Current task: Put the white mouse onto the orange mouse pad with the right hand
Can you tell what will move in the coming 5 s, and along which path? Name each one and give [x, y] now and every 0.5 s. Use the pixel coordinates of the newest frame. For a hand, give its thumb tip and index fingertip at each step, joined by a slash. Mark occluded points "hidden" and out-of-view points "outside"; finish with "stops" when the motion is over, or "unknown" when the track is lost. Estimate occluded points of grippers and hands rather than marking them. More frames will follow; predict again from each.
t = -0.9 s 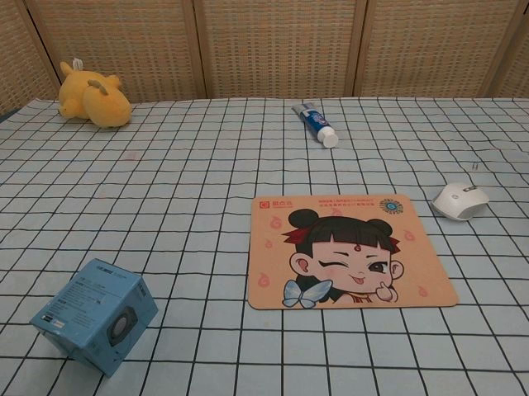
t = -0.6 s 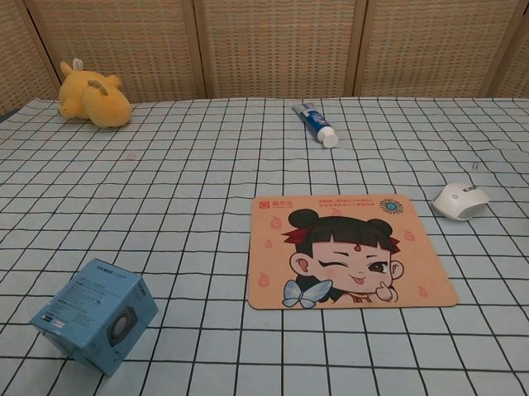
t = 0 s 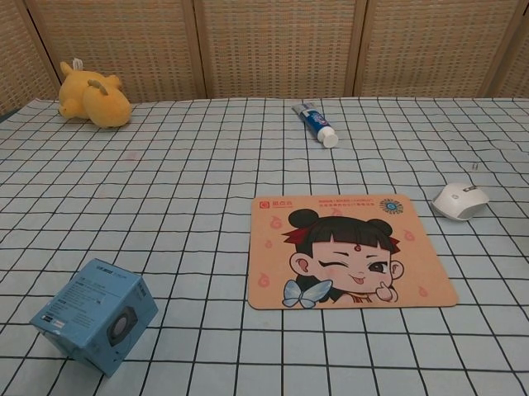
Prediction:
white computer mouse: [460, 201] [460, 201] [460, 201] [460, 201] [460, 201] [460, 202] [434, 180] [368, 200] [337, 237] [335, 245] [347, 245]
right robot hand: outside [527, 190]/[501, 133] [510, 207]/[465, 159] [491, 215]/[441, 165] [481, 220]/[442, 184] [470, 221]/[442, 190] [445, 202]/[416, 169] [384, 221]/[346, 192] [356, 254]/[313, 228] [355, 259]/[311, 236] [367, 257]/[323, 235]

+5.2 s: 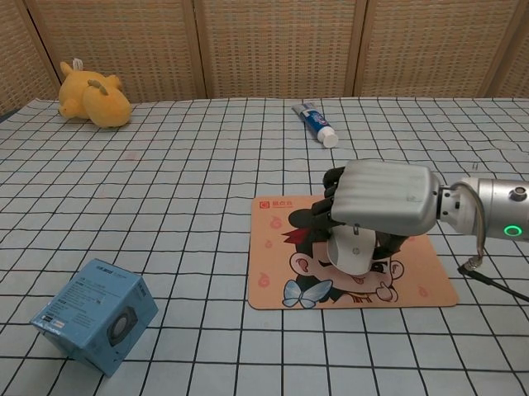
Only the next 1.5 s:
right robot hand: [373, 256]/[328, 233] [375, 252]/[311, 230] [412, 215]/[347, 184] [519, 195]/[480, 108]

